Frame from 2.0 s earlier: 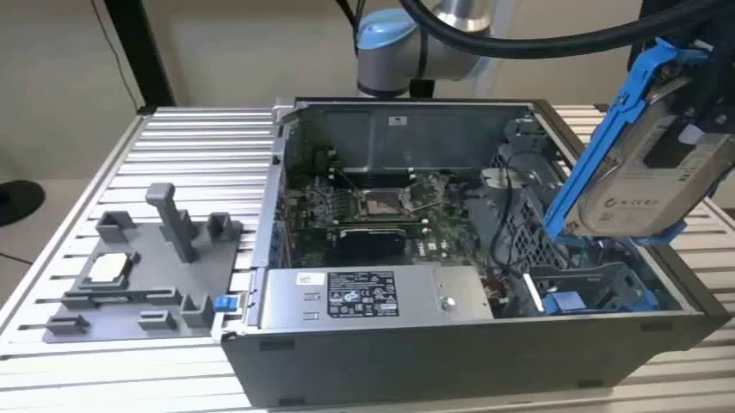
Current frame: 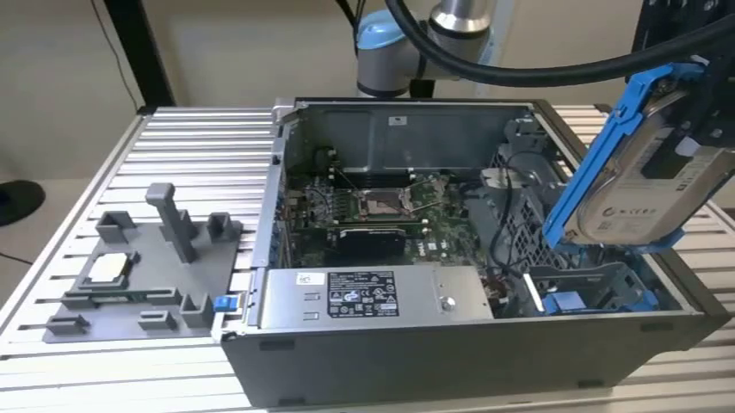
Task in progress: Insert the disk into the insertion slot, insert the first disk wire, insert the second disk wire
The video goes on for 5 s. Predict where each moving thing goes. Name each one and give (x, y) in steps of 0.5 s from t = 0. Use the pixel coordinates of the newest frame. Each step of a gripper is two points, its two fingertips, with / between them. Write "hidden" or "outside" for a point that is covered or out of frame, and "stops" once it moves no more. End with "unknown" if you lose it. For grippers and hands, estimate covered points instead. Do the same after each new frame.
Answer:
hard disk in blue caddy: (660, 168) (658, 170) (656, 173) (654, 175) (652, 178) (649, 181) (646, 185) (643, 190) (640, 196) (644, 201) (648, 205)
gripper: (642, 163)/(642, 163) (641, 166)/(641, 166) (640, 169)/(640, 169) (638, 172)/(638, 172) (636, 175)/(636, 175) (633, 178)/(634, 178) (631, 182)/(631, 182) (628, 187)/(628, 187) (626, 194)/(626, 194) (627, 199)/(627, 199) (632, 201)/(632, 201)

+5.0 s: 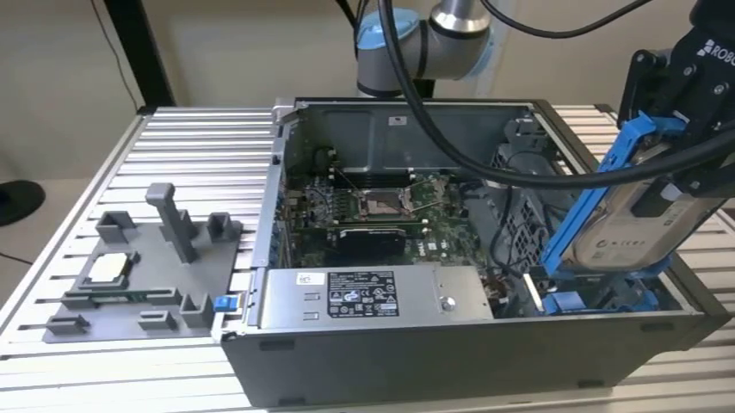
hard disk in blue caddy: (648, 205) (647, 208) (646, 210) (645, 212) (645, 213) (644, 214) (642, 215) (641, 217) (640, 218) (638, 220) (636, 223)
gripper: (632, 201)/(632, 201) (631, 204)/(631, 204) (630, 207)/(630, 207) (629, 209)/(629, 209) (629, 209)/(629, 209) (628, 210)/(628, 210) (626, 211)/(626, 211) (626, 212)/(626, 212) (625, 213)/(625, 213) (622, 216)/(622, 216) (619, 220)/(619, 220)

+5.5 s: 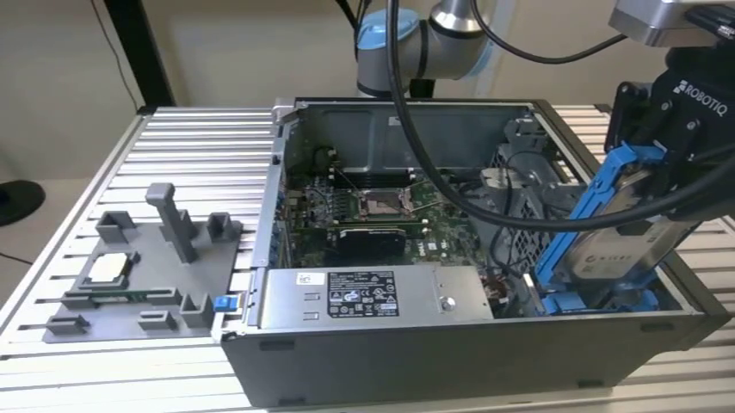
hard disk in blue caddy: (634, 225) (633, 225) (632, 225) (631, 226) (628, 231) (625, 235) (622, 239) (619, 243) (617, 247) (614, 251) (612, 254)
gripper: (618, 220)/(618, 220) (614, 217)/(614, 217) (616, 218)/(616, 218) (616, 220)/(616, 220) (613, 225)/(613, 225) (609, 231)/(609, 231) (606, 236)/(606, 236) (602, 241)/(602, 241) (600, 244)/(600, 244) (597, 248)/(597, 248) (594, 252)/(594, 252)

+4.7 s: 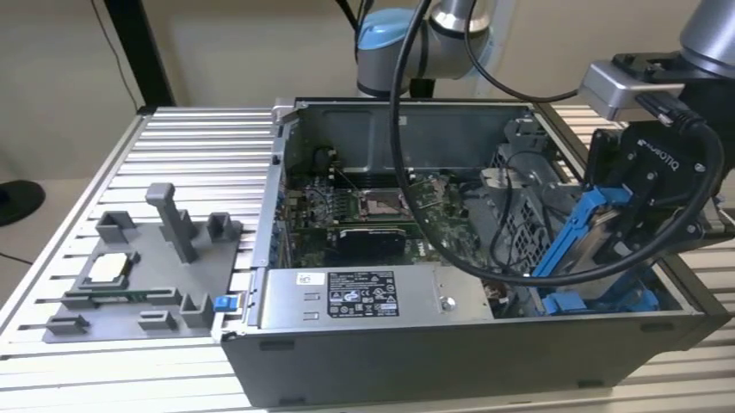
hard disk in blue caddy: (613, 252) (611, 255) (608, 257) (606, 260) (605, 261) (605, 262) (600, 269) (574, 300) (564, 312) stops
gripper: (596, 249)/(596, 249) (593, 253)/(593, 253) (591, 256)/(591, 256) (589, 259)/(589, 259) (588, 261)/(588, 261) (588, 261)/(588, 261) (572, 221)/(620, 290) (572, 222)/(620, 290) (576, 216)/(625, 284) (585, 200)/(638, 268) (588, 193)/(642, 261)

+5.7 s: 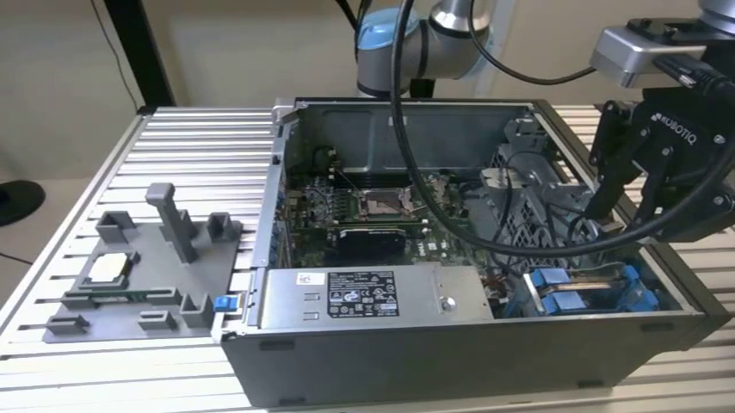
gripper: (588, 193)/(642, 261) (588, 193)/(642, 260) (591, 190)/(646, 257) (595, 190)/(650, 256) (591, 193)/(653, 258) (589, 195)/(657, 259) stops

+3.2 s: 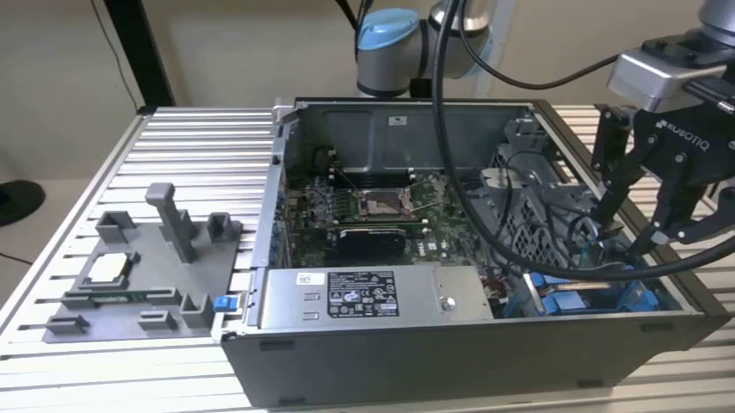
gripper: (591, 196)/(662, 260) (592, 196)/(664, 259) (589, 197)/(660, 260) (589, 197)/(660, 261) (589, 197)/(660, 261) (589, 197)/(659, 260) (598, 210)/(642, 250) (614, 234)/(614, 234) stops

